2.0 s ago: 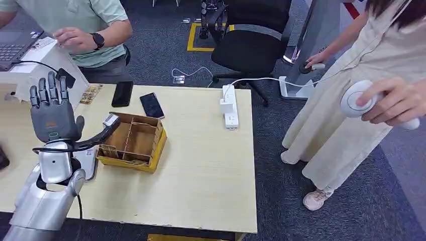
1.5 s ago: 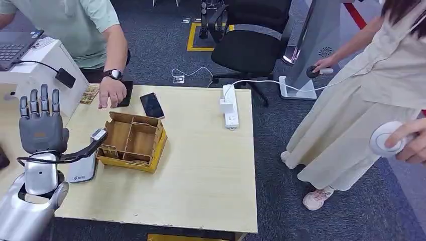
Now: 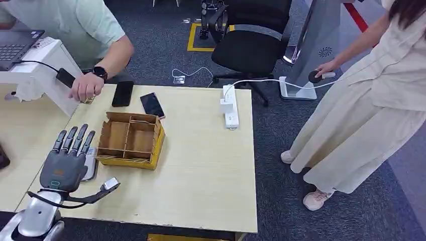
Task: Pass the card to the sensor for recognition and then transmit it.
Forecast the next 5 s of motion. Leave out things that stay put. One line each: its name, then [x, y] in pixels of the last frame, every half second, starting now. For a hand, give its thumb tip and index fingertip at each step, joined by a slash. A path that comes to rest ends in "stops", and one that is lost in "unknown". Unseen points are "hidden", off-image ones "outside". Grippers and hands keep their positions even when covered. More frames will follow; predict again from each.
robot hand: [85, 167]/[93, 132] [92, 167]/[100, 138] [98, 166]/[107, 136] [106, 163]/[118, 131] [108, 162]/[120, 132] [93, 160]/[102, 132] [85, 165]/[95, 138] [85, 167]/[96, 139] [87, 161]/[98, 132] [96, 167]/[110, 139] [97, 169]/[109, 139]
seated person's hand with watch: [71, 95]/[75, 99] [87, 71]/[88, 75] [92, 60]/[93, 65] stops
standing person's near hand (right): outside [401, 127]/[391, 138] [374, 120]/[364, 130] [350, 117]/[339, 126] [368, 136]/[357, 148] [393, 154]/[383, 168] [398, 152]/[388, 165] [393, 144]/[383, 156] [388, 140]/[378, 150] [386, 137]/[375, 148] [382, 134]/[371, 145]

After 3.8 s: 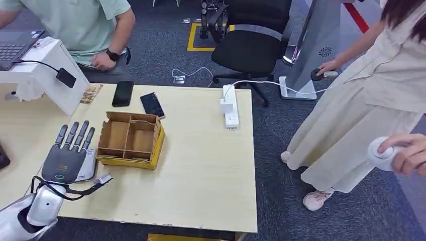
robot hand: [84, 158]/[93, 128] [92, 164]/[105, 136] [100, 170]/[117, 144] [95, 170]/[106, 138] [98, 174]/[109, 142] [99, 173]/[107, 143] [100, 173]/[105, 145] [102, 171]/[106, 146] [107, 167]/[111, 148] [111, 165]/[116, 146] [110, 167]/[118, 132]
standing person's near hand (right): [389, 140]/[379, 151] [387, 138]/[376, 149] [385, 136]/[374, 146] [379, 135]/[369, 145] [376, 138]/[365, 148] [372, 132]/[361, 142] [368, 126]/[357, 135] [363, 118]/[352, 127] [356, 108]/[345, 116] [349, 99]/[337, 107] [343, 99]/[331, 107]

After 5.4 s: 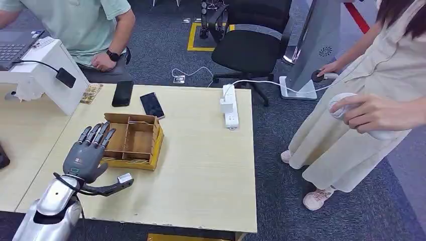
robot hand: [106, 164]/[114, 130] [105, 167]/[114, 134] [104, 164]/[109, 154] [106, 164]/[110, 156] [105, 165]/[110, 147] [104, 166]/[111, 139] [104, 168]/[112, 134] [104, 176]/[116, 142] [106, 185]/[119, 152] [112, 187]/[125, 155] [126, 184]/[139, 152]
standing person's near hand (right): [342, 102]/[330, 111] [339, 107]/[328, 118] [326, 103]/[315, 112] [320, 96]/[308, 104] [321, 94]/[308, 103] [322, 92]/[309, 101] [328, 93]/[316, 103] [356, 105]/[345, 114] [372, 101]/[361, 110] [366, 90]/[355, 98] [356, 78]/[345, 85]

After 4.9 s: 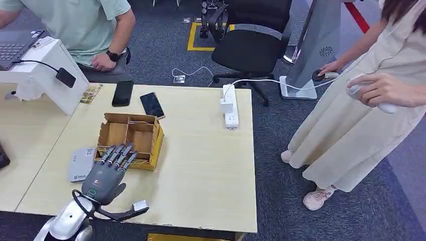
yellow cardboard box with dividers: [130, 142] [130, 142] [130, 142] [130, 142] [130, 143] [129, 146] [128, 149] stops
robot hand: [124, 184]/[136, 153] [134, 180]/[149, 149] [139, 181]/[156, 151] [138, 177]/[155, 149] [139, 174]/[151, 151] [141, 174]/[148, 160] [141, 171]/[145, 161] [136, 157]/[140, 148] [130, 138]/[134, 129] [125, 114]/[129, 105] [121, 90]/[123, 81]
seated person's hand with watch: [92, 60]/[93, 65] [92, 60]/[93, 65] [92, 60]/[93, 65] [92, 60]/[93, 65] [92, 60]/[93, 65] [92, 60]/[93, 65] [92, 60]/[93, 65] [92, 60]/[93, 65] [91, 59]/[93, 64] [89, 55]/[96, 63] [88, 52]/[98, 62]
standing person's near hand (right): [359, 80]/[347, 87] [344, 72]/[333, 79] [337, 70]/[325, 79] [338, 72]/[327, 82] [340, 70]/[329, 79] [339, 65]/[328, 73] [341, 55]/[330, 65] [348, 35]/[337, 45] [353, 20]/[342, 30] outside outside

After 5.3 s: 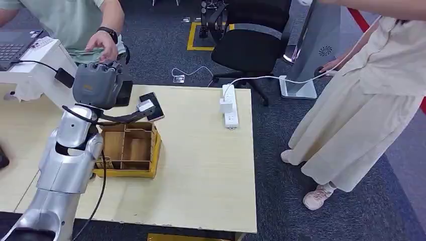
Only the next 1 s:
seated person's hand with watch: [87, 50]/[99, 61] [104, 59]/[112, 64] [105, 65]/[113, 69]

